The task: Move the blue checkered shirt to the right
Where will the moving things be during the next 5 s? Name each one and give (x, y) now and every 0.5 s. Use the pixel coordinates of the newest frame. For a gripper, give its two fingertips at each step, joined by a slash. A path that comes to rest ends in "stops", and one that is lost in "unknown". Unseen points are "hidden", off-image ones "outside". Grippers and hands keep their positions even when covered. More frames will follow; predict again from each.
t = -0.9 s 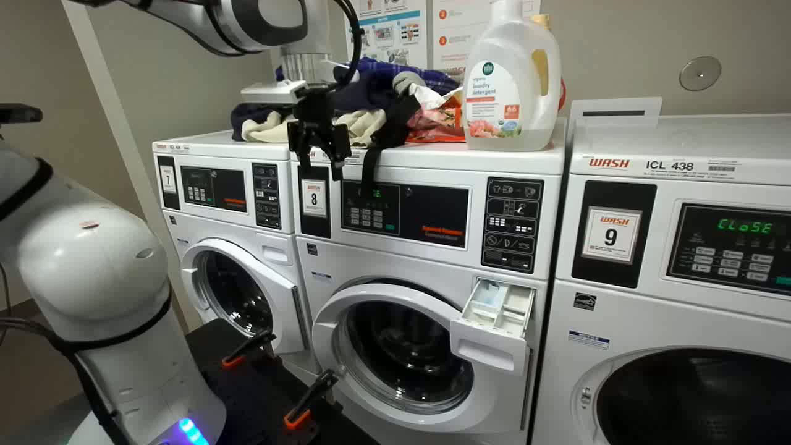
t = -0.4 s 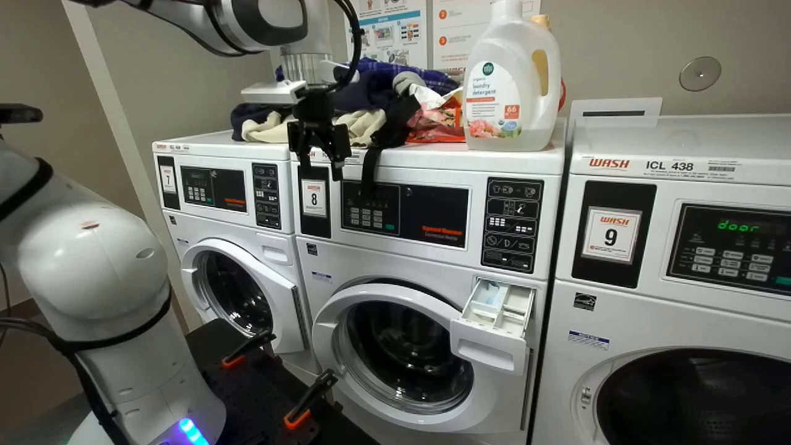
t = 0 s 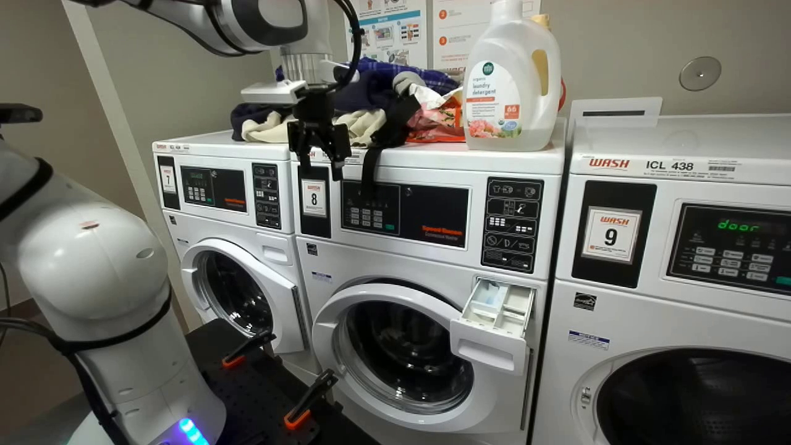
blue checkered shirt: (362, 80) (362, 80) (362, 80) (361, 79) (360, 78) (361, 80) (362, 82) (362, 81) (366, 73) (394, 53) (418, 43)
gripper: (339, 179)/(309, 174) (340, 150)/(308, 149) (332, 89)/(299, 95) (335, 58)/(306, 64) (339, 54)/(313, 60) (350, 85)/(328, 90) (347, 87)/(339, 89) (344, 89)/(342, 89) (374, 57)/(372, 57) (429, 5)/(427, 5) outside

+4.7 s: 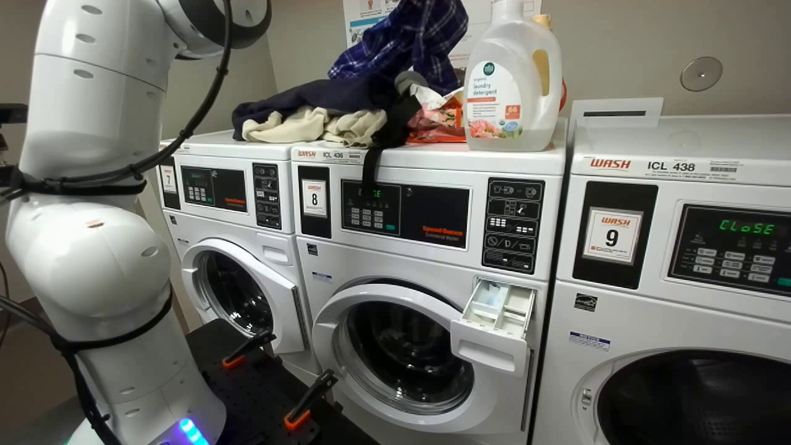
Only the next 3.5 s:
blue checkered shirt: (404, 46) (425, 42) (445, 39) (453, 49) (450, 65) (449, 73) stops
gripper: outside outside outside outside (474, 38)/(472, 39) (482, 61)/(480, 62) (483, 62)/(471, 67) (466, 35)/(440, 47)

